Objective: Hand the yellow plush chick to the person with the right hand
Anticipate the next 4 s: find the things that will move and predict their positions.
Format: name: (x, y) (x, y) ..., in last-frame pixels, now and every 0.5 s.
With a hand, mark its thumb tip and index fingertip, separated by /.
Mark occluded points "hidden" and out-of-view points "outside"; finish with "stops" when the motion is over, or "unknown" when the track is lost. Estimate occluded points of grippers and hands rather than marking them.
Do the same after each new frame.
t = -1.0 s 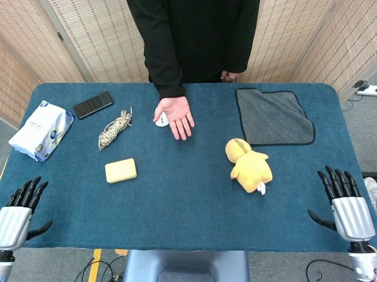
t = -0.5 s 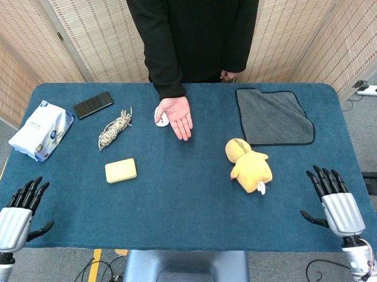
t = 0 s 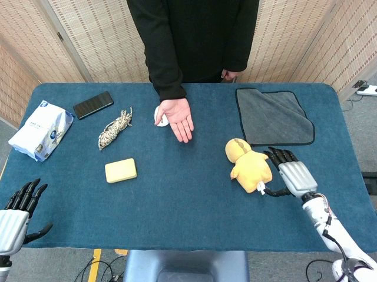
yellow plush chick: (249, 165) (249, 165) (247, 164) (241, 155) (212, 132) (188, 115) (190, 110) (190, 110) (186, 112)
left robot hand: (52, 224)/(47, 184) (50, 224)/(43, 183) (46, 223)/(38, 182) (46, 224)/(37, 182) (47, 223)/(39, 182) (46, 222)/(38, 181) (45, 221)/(37, 180) (46, 222)/(39, 181) (47, 223)/(40, 182)
right robot hand: (265, 189)/(264, 152) (240, 181)/(246, 149) (245, 174)/(251, 149) (240, 163)/(245, 142) (212, 141)/(217, 118) (189, 124)/(194, 98) (190, 121)/(196, 88) (207, 133)/(213, 91) (274, 178)/(284, 139)
human hand on the left: (156, 124)/(181, 142) (155, 125)/(180, 142) (155, 124)/(180, 142) (156, 124)/(180, 142) (160, 124)/(182, 141) (165, 119)/(182, 133) (176, 108)/(184, 124) (176, 105)/(183, 122) (171, 106)/(179, 123)

